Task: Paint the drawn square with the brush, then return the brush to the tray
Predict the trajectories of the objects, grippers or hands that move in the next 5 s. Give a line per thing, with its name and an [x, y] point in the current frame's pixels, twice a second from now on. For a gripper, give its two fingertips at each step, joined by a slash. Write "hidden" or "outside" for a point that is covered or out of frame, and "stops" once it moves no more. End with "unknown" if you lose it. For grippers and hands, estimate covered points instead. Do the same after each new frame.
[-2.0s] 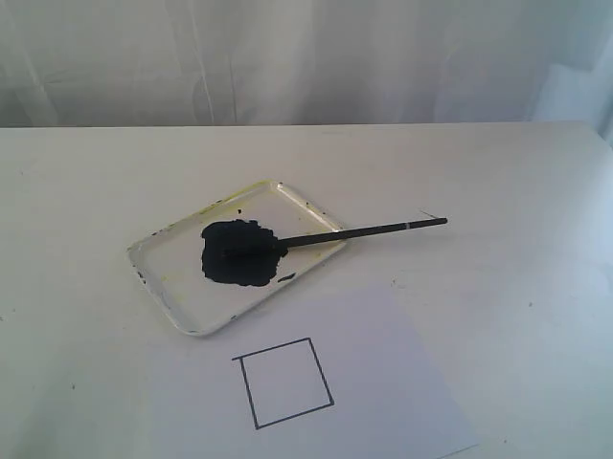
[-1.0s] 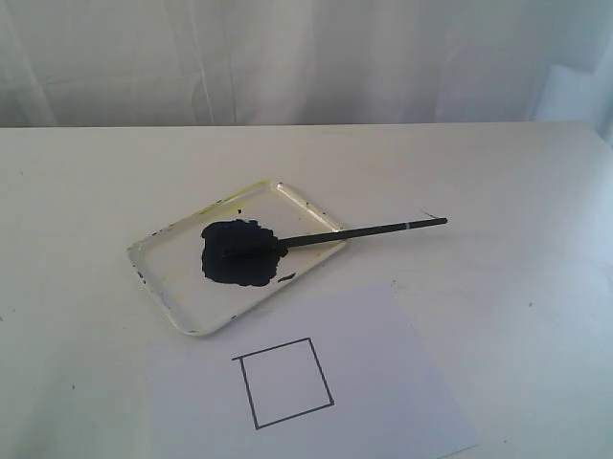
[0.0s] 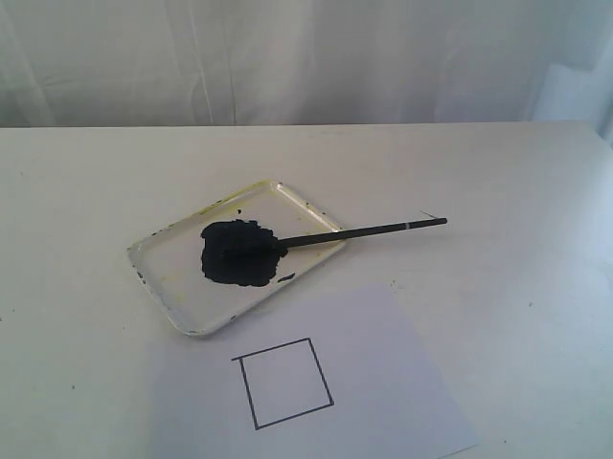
robot's left gripper: outside outside [1, 271]/[4, 273] [84, 304]/[101, 325] [139, 341]/[159, 391] [143, 348]/[159, 414] [162, 373]/[184, 420] [158, 357]/[178, 403] [158, 358]/[180, 398] [161, 348]/[181, 390] [166, 347]/[183, 393]

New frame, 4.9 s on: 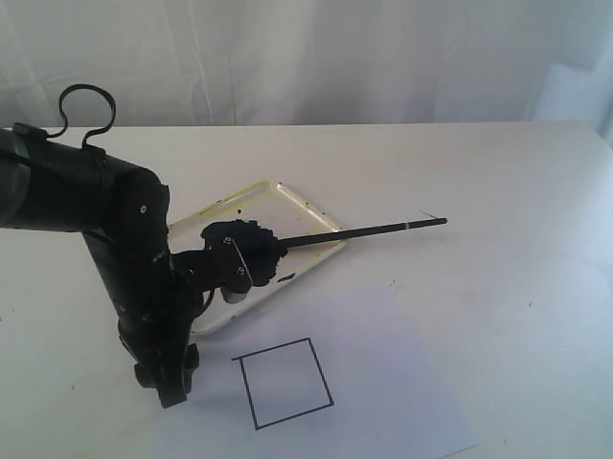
robot's left gripper: [168, 348]/[185, 394] [161, 359]/[178, 406] stops
robot's right gripper: outside outside outside outside outside outside [521, 126]/[547, 121] [447, 151]/[464, 137] [408, 198]/[419, 179] [398, 221]/[405, 200] [399, 225]/[404, 206]

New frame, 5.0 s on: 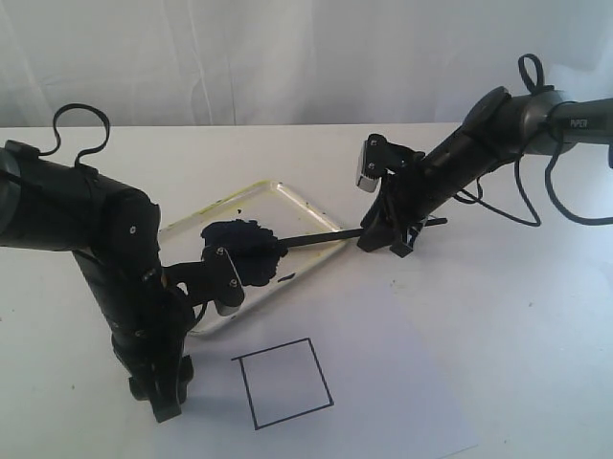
black paintbrush: [334, 236] [334, 236] [334, 236] [336, 234] [337, 230] [339, 213] [351, 207] [383, 202] [410, 247] [398, 273] [381, 285]
robot's right gripper: [399, 225]/[404, 206] [399, 224]/[404, 207] [400, 223]/[404, 206] [402, 220]/[405, 210] [403, 219]/[404, 213] [402, 207]/[403, 200] [420, 189]/[420, 182] [459, 167]/[457, 158] [482, 221]/[479, 210] [460, 248]/[456, 237] [445, 248]/[441, 237]

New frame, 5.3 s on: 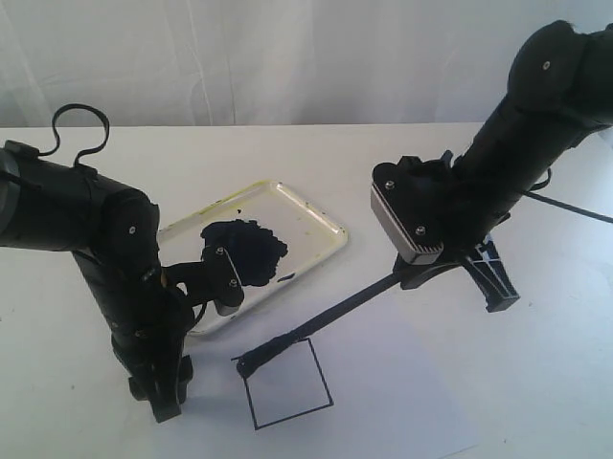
black paintbrush: [372, 292] [372, 290] [372, 289] [372, 290] [372, 291] [372, 293] [372, 295] [374, 295] [383, 292] [399, 291] [415, 286]
robot's right gripper: [435, 253]/[430, 242] [433, 252]/[429, 241] [433, 252]/[429, 241] [436, 253]/[431, 242] [434, 252]/[429, 241] [436, 261]/[431, 250] [438, 258]/[434, 247] [440, 258]/[435, 247] [451, 255]/[447, 245] [467, 258]/[463, 247] [476, 255]/[472, 244]

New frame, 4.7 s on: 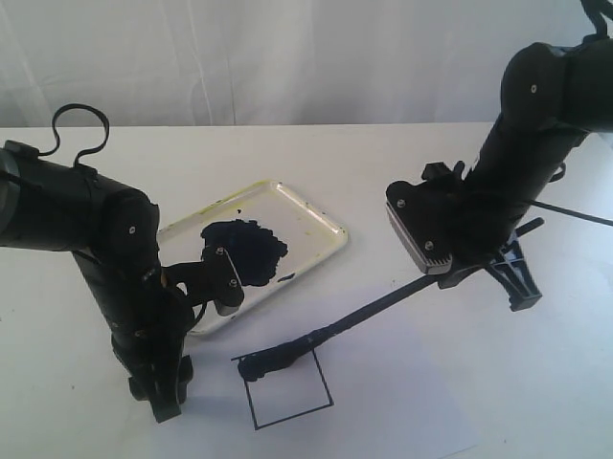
black paintbrush: [407, 290] [420, 284] [424, 284] [428, 281] [432, 276] [425, 268] [405, 299] [386, 306] [384, 317] [387, 329] [392, 337]
robot's right gripper: [473, 258]/[469, 248] [484, 253]/[479, 243] [492, 254]/[487, 244] [494, 254]/[489, 244] [497, 248]/[493, 238] [494, 229]/[490, 217] [468, 259]/[463, 248] [448, 264]/[444, 253] [450, 287]/[446, 276] [454, 296]/[450, 285] [459, 303]/[454, 292]

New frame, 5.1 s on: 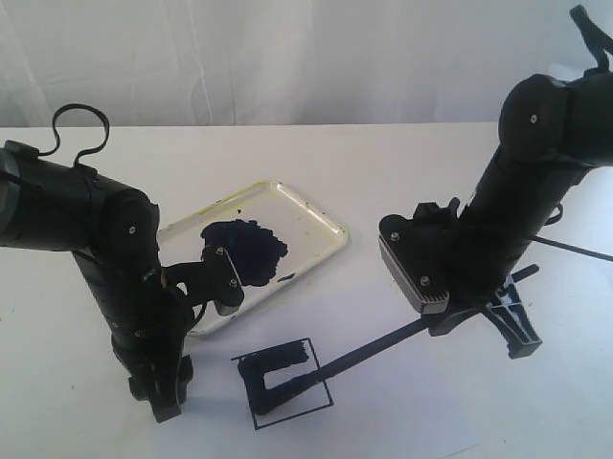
black paintbrush: [393, 339] [395, 344] [395, 349] [409, 346] [423, 333] [432, 330] [441, 328] [450, 324] [460, 318] [468, 317] [470, 318]
robot's right gripper: [459, 305]/[454, 294] [461, 310]/[456, 299] [463, 313]/[457, 302] [478, 314]/[472, 303] [491, 297]/[485, 285] [501, 297]/[495, 285] [514, 296]/[509, 285] [520, 298]/[515, 287] [527, 286]/[522, 274] [533, 291]/[528, 279] [534, 292]/[528, 280]

